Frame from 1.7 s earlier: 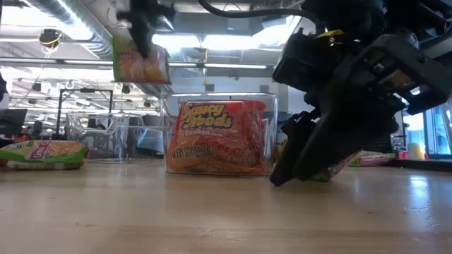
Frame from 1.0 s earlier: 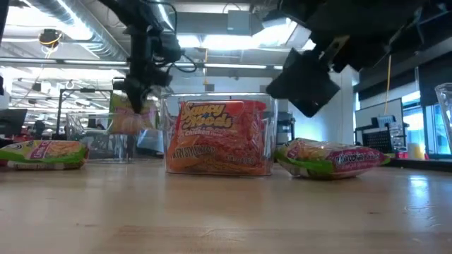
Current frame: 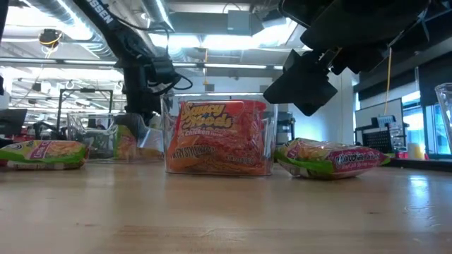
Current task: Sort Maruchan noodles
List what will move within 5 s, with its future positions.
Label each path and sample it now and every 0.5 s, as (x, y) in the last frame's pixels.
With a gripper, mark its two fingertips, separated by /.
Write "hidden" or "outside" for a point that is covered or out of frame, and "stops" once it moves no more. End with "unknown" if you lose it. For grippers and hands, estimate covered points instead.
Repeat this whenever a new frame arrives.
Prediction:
green and pink Maruchan ramen packet: (332, 159) (332, 159) (332, 159) (332, 159) (332, 159) (331, 160) (343, 164) (319, 169) (277, 170) (270, 168) (268, 171)
robot's left gripper: (144, 139)/(141, 141) (153, 128)/(150, 132) (158, 106)/(157, 109) (175, 63)/(176, 63) (163, 41)/(163, 36) (149, 37)/(146, 26) outside (102, 30)/outside (172, 143)/(171, 134) (157, 152)/(162, 149) (165, 130)/(158, 114)
robot's right gripper: (303, 21)/(272, 76) (297, 23)/(268, 75) (303, 30)/(273, 81) (378, 84)/(339, 127) (338, 102)/(330, 101) (341, 141)/(329, 137) (357, 132)/(338, 140) (349, 114)/(324, 133) (223, 77)/(231, 100) (287, 82)/(279, 91) (274, 140)/(281, 133)

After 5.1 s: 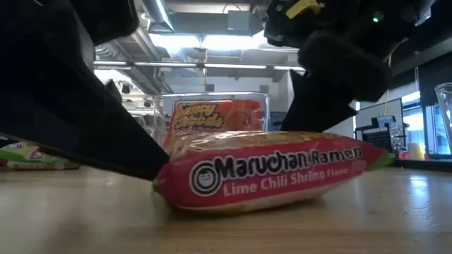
green and pink Maruchan ramen packet: (267, 171) (307, 173) (307, 176) (307, 179) (308, 181) (311, 175) (314, 169) (312, 158) (291, 144) (260, 131) (263, 128)
robot's left gripper: (170, 171)/(166, 164) (154, 135)/(158, 132) (153, 97)/(150, 81) (173, 185)/(172, 182) (187, 206)/(190, 205) (195, 209)/(198, 208) (214, 194)/(220, 192) (216, 189)/(220, 184) (128, 30)/outside (183, 51)/outside (187, 92)/(191, 51)
robot's right gripper: (277, 140)/(283, 134) (417, 169)/(371, 174) (361, 84)/(342, 107) (320, 111)/(323, 157) (320, 140)/(329, 184) (283, 111)/(301, 182) (248, 60)/(262, 136) (262, 79)/(264, 120) (254, 60)/(249, 87) (235, 56)/(231, 77) (243, 48)/(237, 71)

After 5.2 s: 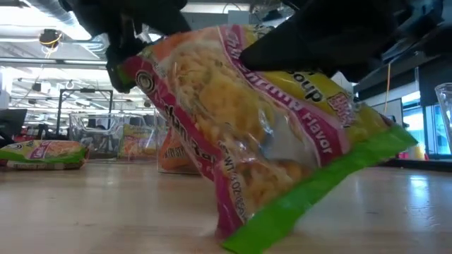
green and pink Maruchan ramen packet: (265, 127) (220, 81) (208, 84) (211, 57) hidden hidden hidden hidden hidden hidden hidden
robot's left gripper: (188, 91)/(192, 49) (186, 76)/(184, 20) (175, 65)/(170, 25) (167, 63)/(159, 31) outside outside outside outside outside outside outside
robot's right gripper: (240, 41)/(234, 65) outside/(201, 23) outside/(183, 15) outside/(282, 48) outside/(375, 52) (347, 14)/(309, 46) outside outside outside outside outside

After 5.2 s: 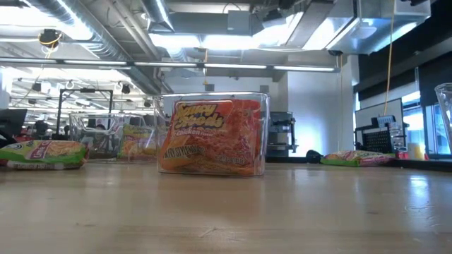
green and pink Maruchan ramen packet: hidden (203, 3) (203, 5) (204, 8) (206, 15) (208, 17) (208, 17) (205, 12) (201, 10) (153, 10) (136, 50)
robot's left gripper: outside outside outside outside outside (212, 13)/outside (203, 21)/outside (204, 23)/outside (202, 14)/outside (160, 13)/(157, 2) (132, 42)/(131, 40)
robot's right gripper: outside outside outside outside outside/(223, 9) outside/(223, 9) outside/(222, 10) outside/(221, 5) outside/(220, 4) outside outside/(251, 3)

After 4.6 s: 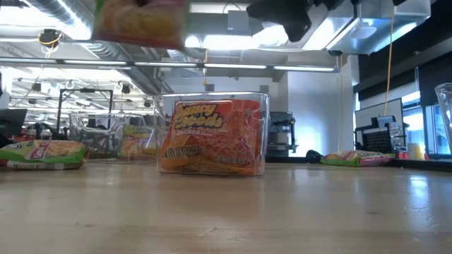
green and pink Maruchan ramen packet: (141, 11) (135, 59) (135, 103) (138, 128) (139, 138) stops
robot's left gripper: (149, 14)/(145, 6) (127, 54)/(126, 53) (138, 103)/(138, 104) (139, 136)/(137, 137) (141, 135)/(140, 137) (142, 130)/(140, 135) (154, 99)/(156, 104) (140, 78)/(150, 73) (77, 89)/(90, 88) (44, 124)/(62, 135) (61, 140)/(74, 146)
robot's right gripper: outside outside/(251, 4) outside/(258, 23) (288, 5)/(264, 33) (291, 12)/(267, 41) (291, 12)/(267, 41) (291, 12)/(267, 41) outside/(267, 34) outside/(264, 6) outside outside

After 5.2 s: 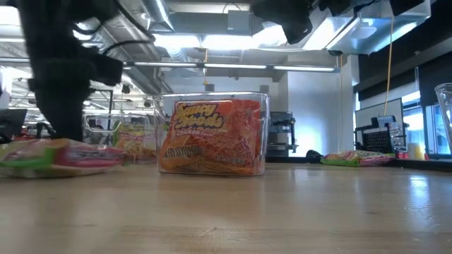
green and pink Maruchan ramen packet: (55, 158) (49, 161) (42, 163) (39, 164) (39, 164) (55, 169) (83, 167) stops
robot's left gripper: (72, 146)/(79, 147) (57, 142)/(41, 127) (60, 163)/(24, 144) (87, 53)/outside outside outside (1, 180)/outside (20, 134)/outside outside outside/(8, 64) outside/(44, 150)
robot's right gripper: outside outside outside outside outside outside/(303, 15) outside/(301, 33) outside/(264, 0) outside/(228, 43) (233, 23)/(218, 47) (192, 102)/(193, 105)

